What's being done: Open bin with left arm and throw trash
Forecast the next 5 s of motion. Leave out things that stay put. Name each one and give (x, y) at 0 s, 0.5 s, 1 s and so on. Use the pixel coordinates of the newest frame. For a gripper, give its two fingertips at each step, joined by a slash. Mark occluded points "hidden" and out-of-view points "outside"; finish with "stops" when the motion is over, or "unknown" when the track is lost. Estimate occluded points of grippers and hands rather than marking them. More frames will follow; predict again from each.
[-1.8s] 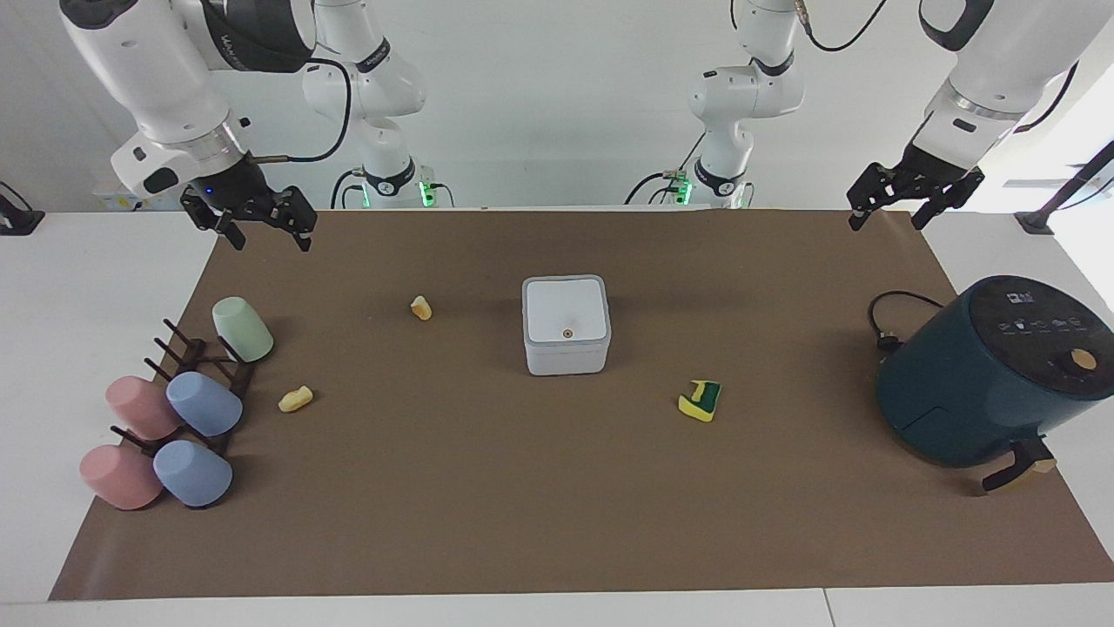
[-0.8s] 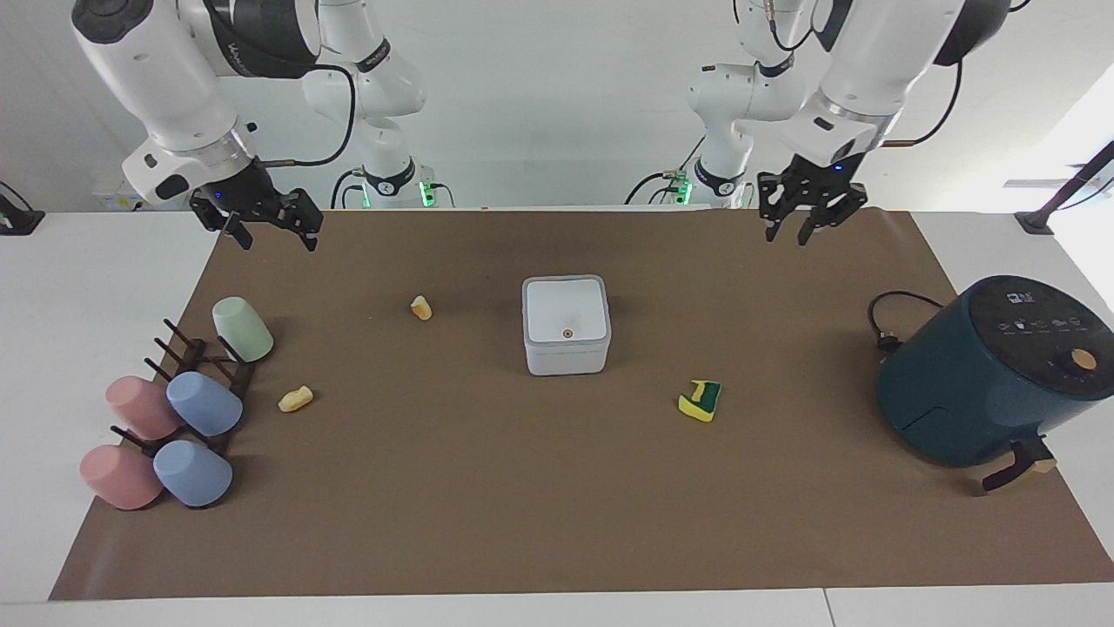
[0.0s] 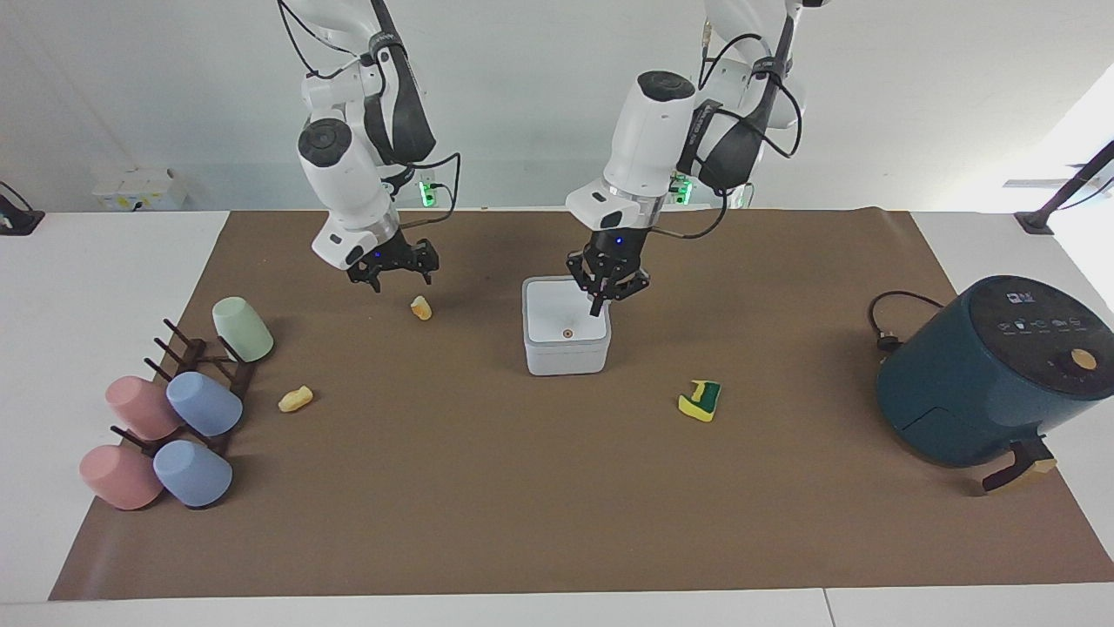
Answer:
white bin lid: (566, 308) (566, 307) (565, 286) (564, 268) stops
tan peanut shell: (421, 308) (421, 308) (422, 308) (423, 308) (457, 299) (537, 283) (588, 286) (586, 300) stops
yellow-green sponge piece: (700, 401) (700, 401) (700, 401) (700, 401) (700, 401) (700, 401) (696, 401) (691, 393) (657, 363) (587, 327) (566, 320)
left gripper: (378, 293)/(430, 284) (399, 317)/(447, 303) (410, 315)/(438, 306) (420, 313)/(430, 308) (453, 303)/(463, 297) (531, 284)/(542, 279) (580, 280)/(595, 275) (556, 291)/(582, 286) (469, 328)/(507, 318) (344, 382)/(395, 358) (294, 413)/(350, 384)
right gripper: (592, 315)/(597, 315) (569, 335)/(574, 335) (629, 289)/(636, 289) (687, 251)/(700, 252) (716, 284)/(759, 286) (707, 342)/(763, 345) (684, 387)/(722, 391) (687, 385)/(704, 387) (652, 352)/(668, 356) (583, 315)/(599, 318) (562, 307)/(592, 311)

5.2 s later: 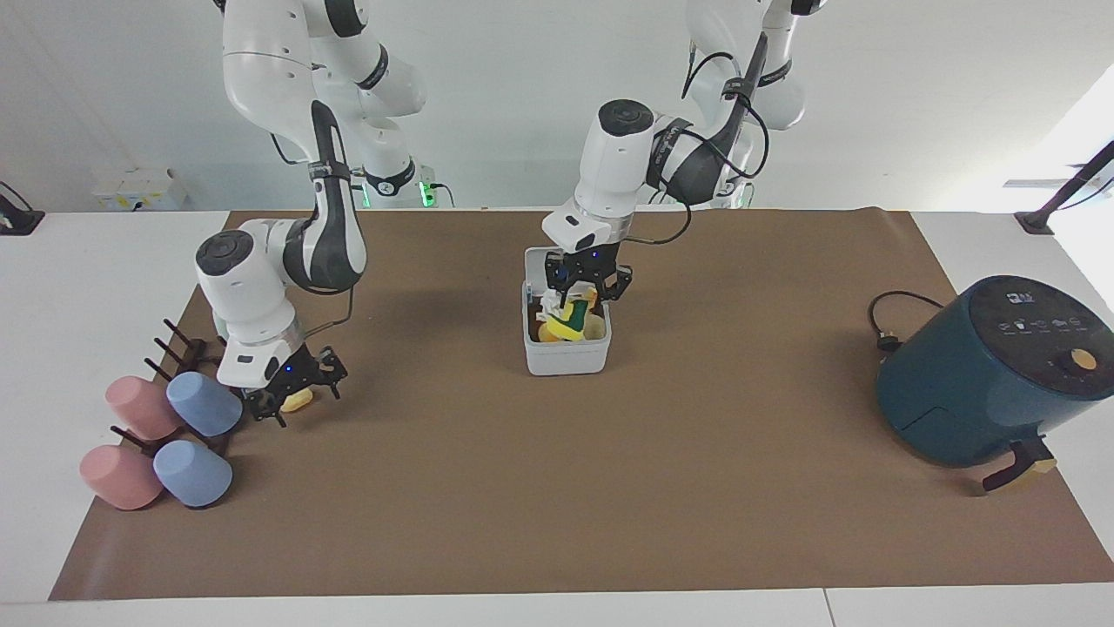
tan peanut shell: (296, 399) (296, 399) (295, 398) (295, 394) (325, 372) (428, 322) (537, 284) (566, 281) (571, 287) stops
left gripper: (282, 425)/(338, 397) (279, 418)/(327, 394) (287, 413)/(315, 399) (297, 408)/(311, 400) (324, 386)/(334, 380) (422, 336)/(433, 332) (530, 296)/(543, 292) (559, 293)/(572, 289) (537, 286)/(589, 282) (427, 275)/(490, 275) (271, 243)/(337, 241)
right gripper: (559, 307)/(599, 312) (589, 262)/(646, 268) (702, 266)/(760, 265) (793, 246)/(854, 243) (843, 222)/(905, 221) (853, 218)/(916, 216) (850, 210)/(912, 210) (853, 201)/(917, 199) (855, 193)/(919, 193) (856, 187)/(920, 187) (846, 198)/(911, 198)

